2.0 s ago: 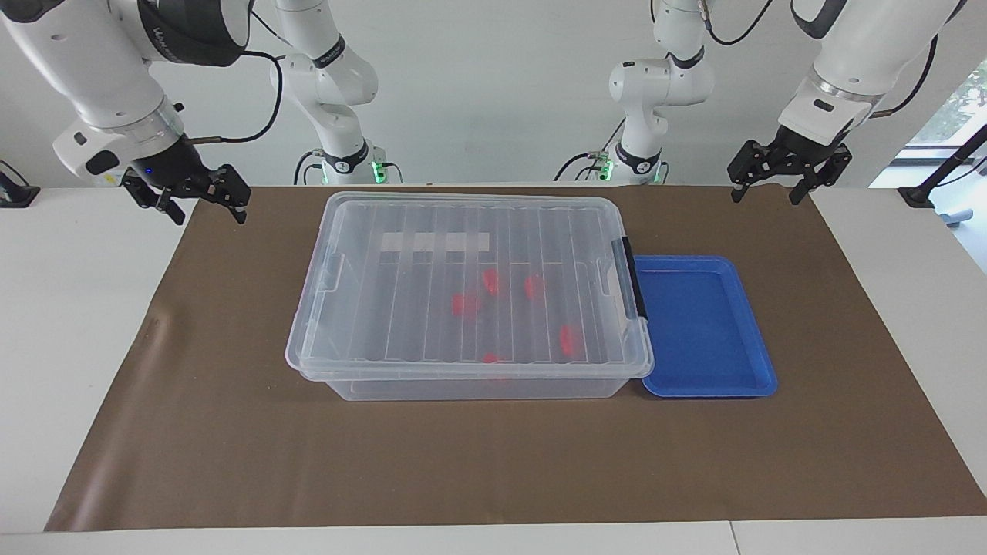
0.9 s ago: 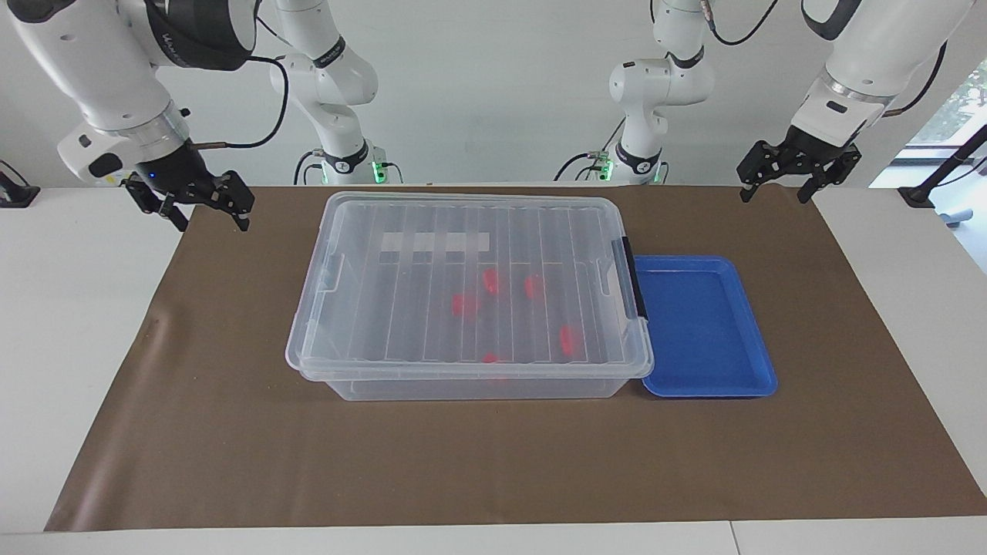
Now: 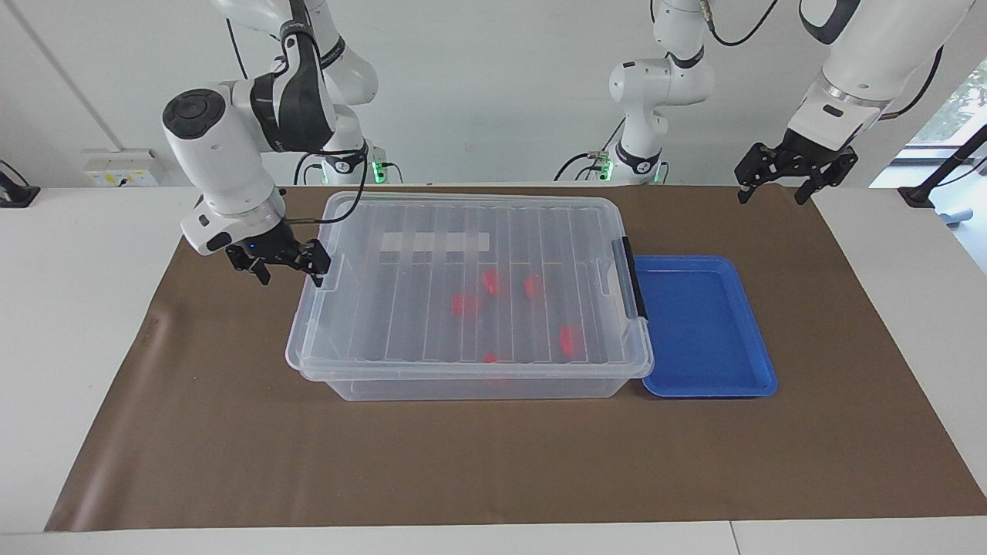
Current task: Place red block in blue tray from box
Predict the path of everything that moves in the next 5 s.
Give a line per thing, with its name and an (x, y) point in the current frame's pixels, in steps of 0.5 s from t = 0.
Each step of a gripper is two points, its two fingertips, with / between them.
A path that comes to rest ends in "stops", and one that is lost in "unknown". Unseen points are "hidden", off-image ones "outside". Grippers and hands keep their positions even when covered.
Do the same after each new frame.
clear plastic lid: (470, 284) (470, 284) (469, 284) (446, 284) (414, 284) (381, 284) (365, 284) (353, 284) stops
robot's left gripper: (746, 199)/(799, 199) (746, 200)/(799, 201) (746, 202)/(799, 202) (747, 202)/(800, 203) (746, 202)/(799, 203) (745, 203)/(798, 204) (745, 203)/(799, 204) (745, 203)/(798, 204) (739, 203)/(793, 205) (671, 213)/(724, 218) (606, 242)/(657, 247)
robot's right gripper: (269, 281)/(318, 284) (274, 288)/(322, 290) (268, 289)/(316, 291) (243, 292)/(292, 292) (214, 293)/(265, 291) (182, 292)/(233, 287) (165, 289)/(217, 284) (156, 288)/(208, 282) (154, 286)/(207, 281) (157, 267)/(212, 261) (209, 214)/(264, 213)

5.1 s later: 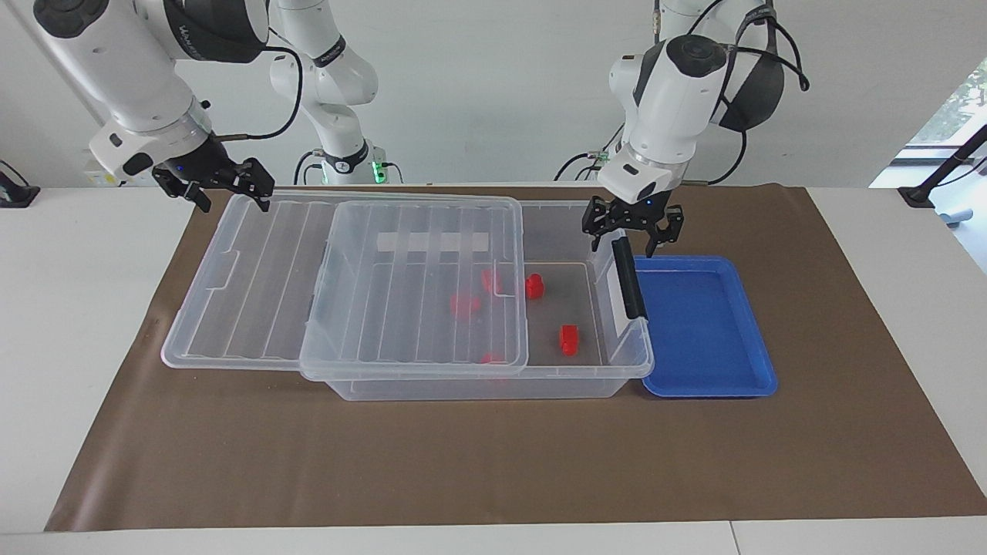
red block: (569, 339) (569, 339) (569, 339) (569, 339) (569, 339) (569, 339) (569, 339) (573, 332) (583, 307) (614, 291) (660, 300)
robot's left gripper: (598, 247)/(648, 253) (565, 278)/(612, 284) (551, 297)/(597, 301) (548, 312)/(591, 316) (544, 327)/(586, 330) (544, 331)/(585, 333) (555, 336)/(579, 336) (560, 336)/(574, 336) (574, 297)/(590, 297) (599, 285)/(615, 284) (650, 291)/(667, 290)
robot's right gripper: (210, 208)/(264, 208) (195, 217)/(251, 218) (192, 220)/(248, 221) (192, 220)/(248, 221) (192, 220)/(248, 221) (192, 220)/(248, 221) (192, 220)/(248, 221) (192, 220)/(248, 221) (193, 220)/(249, 221) (193, 219)/(249, 220) (204, 225)/(223, 225)

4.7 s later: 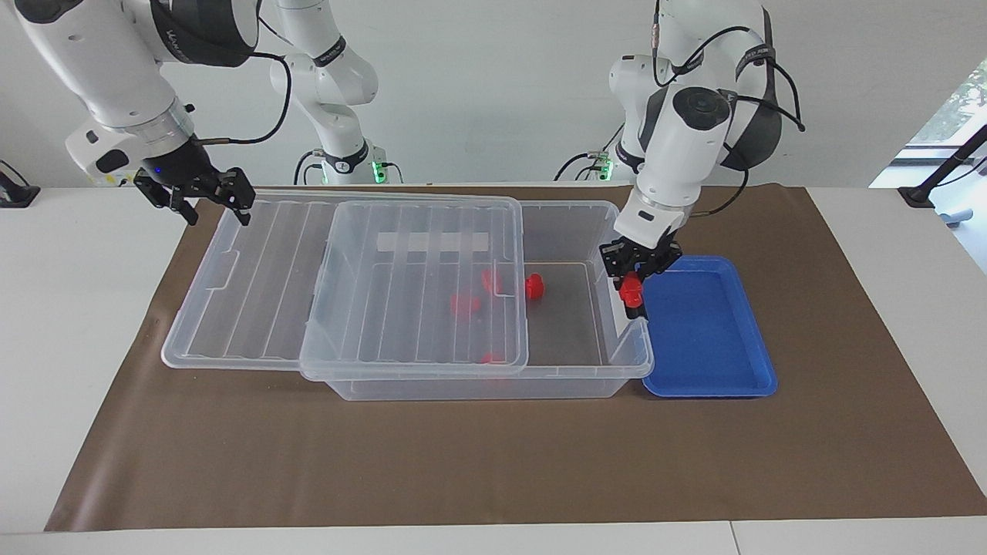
clear plastic lid: (352, 284) (352, 284) (352, 284) (352, 284) (352, 284) (359, 284) (397, 285) (423, 285) (434, 285) (446, 285) (464, 285)
red block: (631, 291) (675, 305) (700, 323) (699, 337) stops
robot's left gripper: (620, 287)/(637, 286) (665, 294)/(682, 294) (696, 321)/(712, 321) (687, 335)/(702, 335) (687, 341)/(701, 340) (681, 338)/(717, 337) (694, 318)/(738, 317) (721, 272)/(771, 271) (740, 237)/(793, 236) (746, 215)/(799, 214) (759, 209)/(812, 207)
robot's right gripper: (195, 220)/(245, 221) (199, 231)/(201, 231) (162, 262)/(162, 262) (179, 277)/(179, 277) (189, 280)/(190, 280) (203, 282)/(203, 282) (236, 285)/(236, 285) (260, 286)/(260, 286) (262, 286)/(263, 286) (283, 286)/(284, 286) (297, 285)/(298, 285)

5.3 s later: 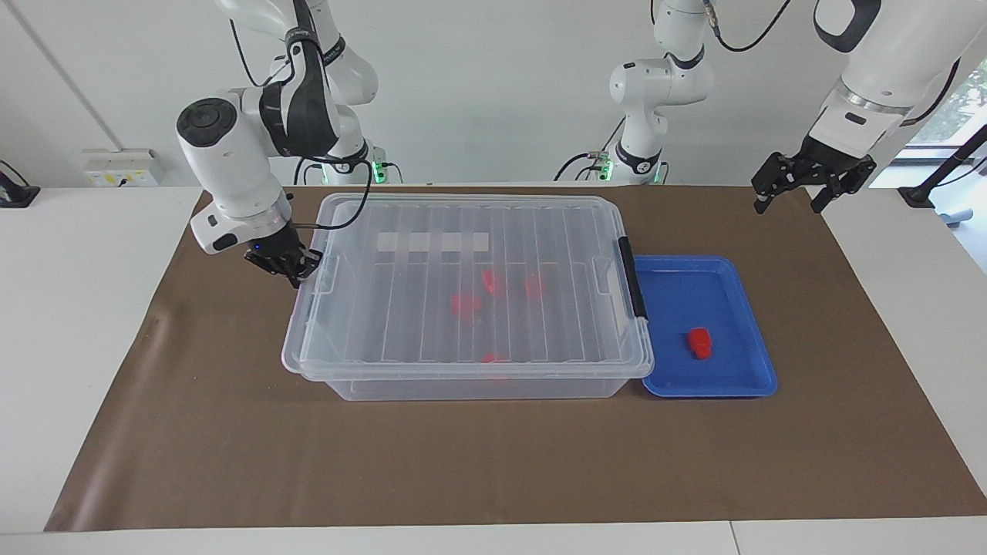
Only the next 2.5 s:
robot's right gripper: (299, 285)/(300, 285) (300, 285)/(300, 285) (288, 265)/(289, 265) (242, 221)/(251, 222) (186, 217)/(236, 221) (194, 217)/(248, 220)

